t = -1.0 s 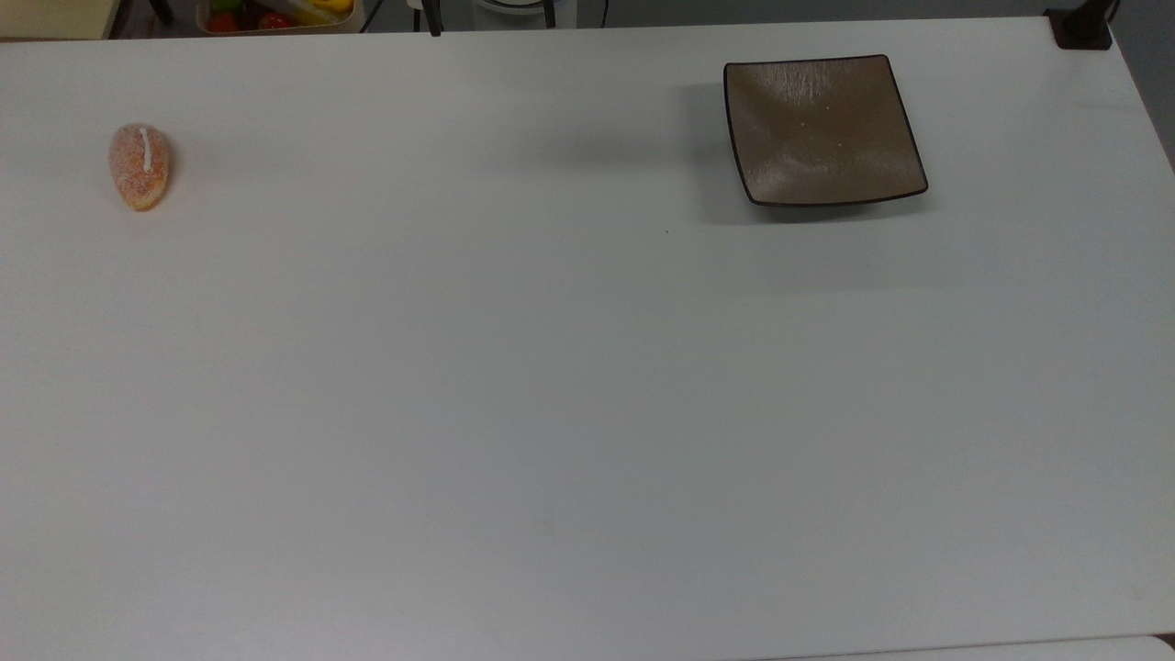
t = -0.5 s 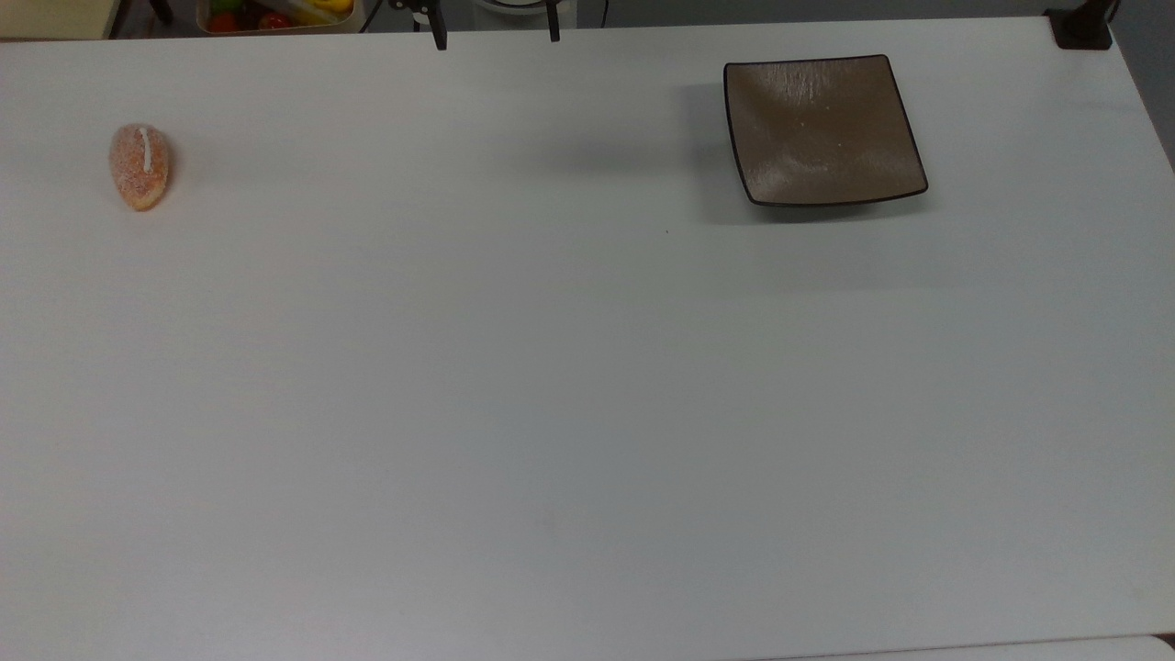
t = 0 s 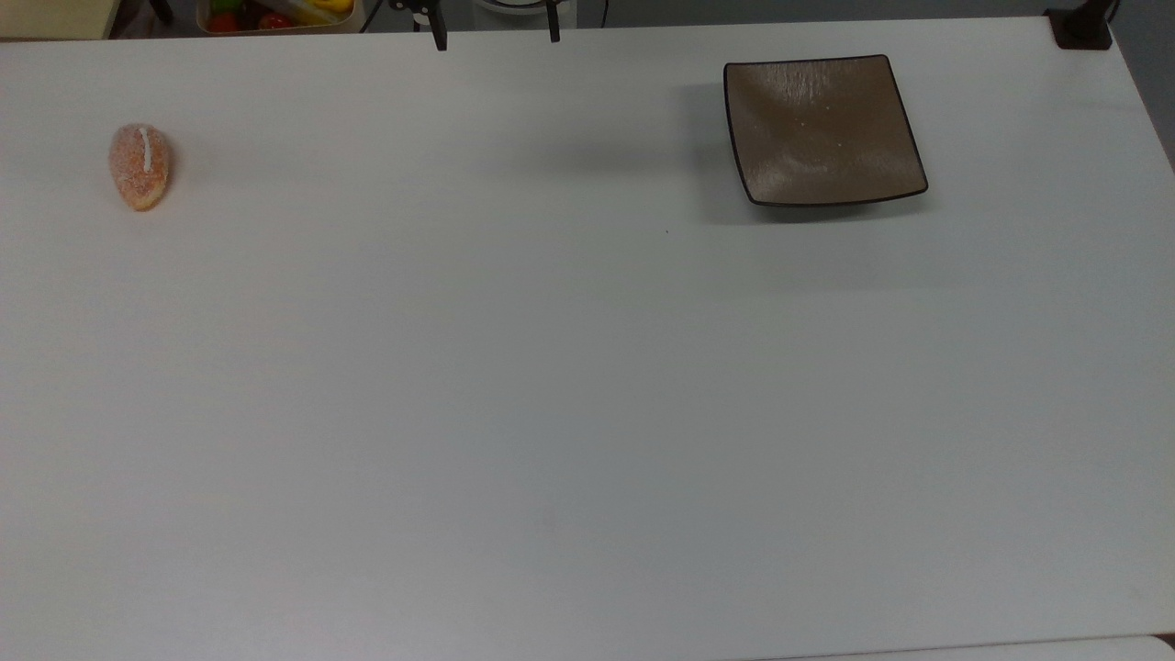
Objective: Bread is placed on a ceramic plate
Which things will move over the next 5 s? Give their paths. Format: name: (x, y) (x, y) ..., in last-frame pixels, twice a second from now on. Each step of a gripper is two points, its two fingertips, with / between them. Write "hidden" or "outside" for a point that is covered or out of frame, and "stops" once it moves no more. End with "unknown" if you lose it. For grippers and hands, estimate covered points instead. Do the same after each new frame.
oval bread roll: (139, 167) (139, 167) (139, 167) (139, 167) (139, 167) (139, 167) (139, 167) (139, 167) (142, 167) (145, 166) (179, 130)
gripper: (450, 56)/(548, 45) (421, 65)/(518, 41) (324, 79)/(419, 59) (193, 65)/(286, 51) (131, 116)/(216, 112) (128, 148)/(205, 149) (133, 172)/(207, 174) (145, 188)/(217, 190) (156, 190)/(207, 191) (168, 192)/(197, 191) (188, 153)/(210, 151)

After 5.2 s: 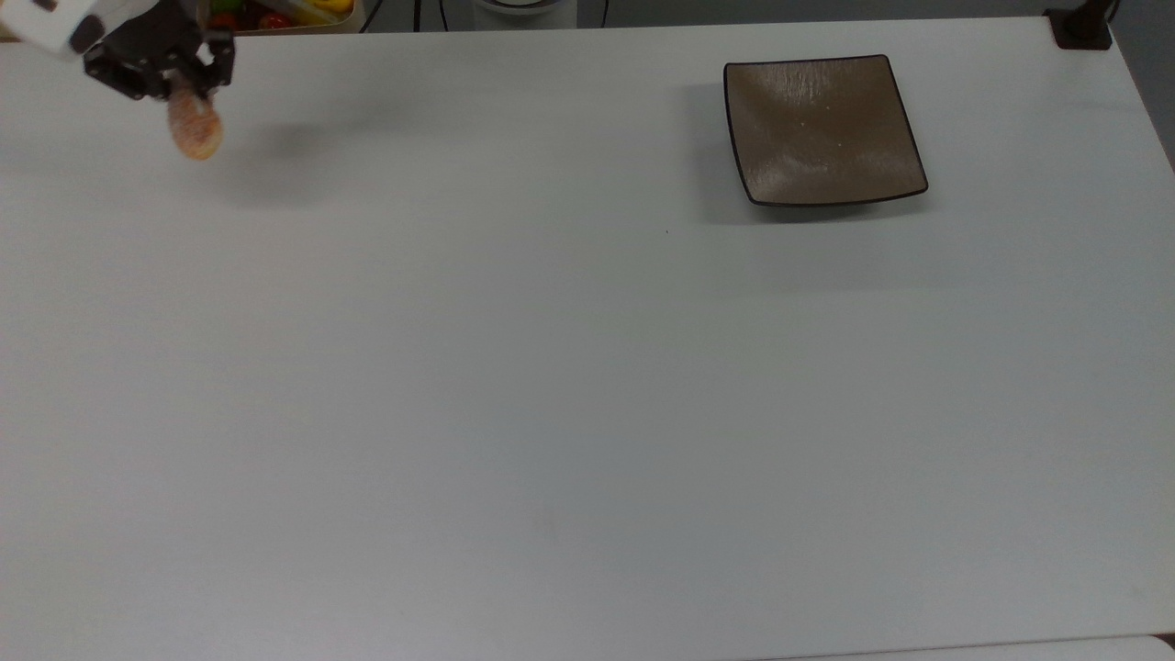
oval bread roll: (193, 116) (332, 71) (521, 57) (704, 59) (831, 90) (854, 127) (840, 136) stops
gripper: (213, 136)/(236, 132) (332, 82)/(358, 75) (514, 65)/(541, 58) (701, 45)/(728, 37) (828, 98)/(855, 92) (848, 135)/(875, 131) (831, 145)/(873, 139) (828, 135)/(900, 124) (766, 53)/(854, 50) outside (454, 5)/(549, 12)

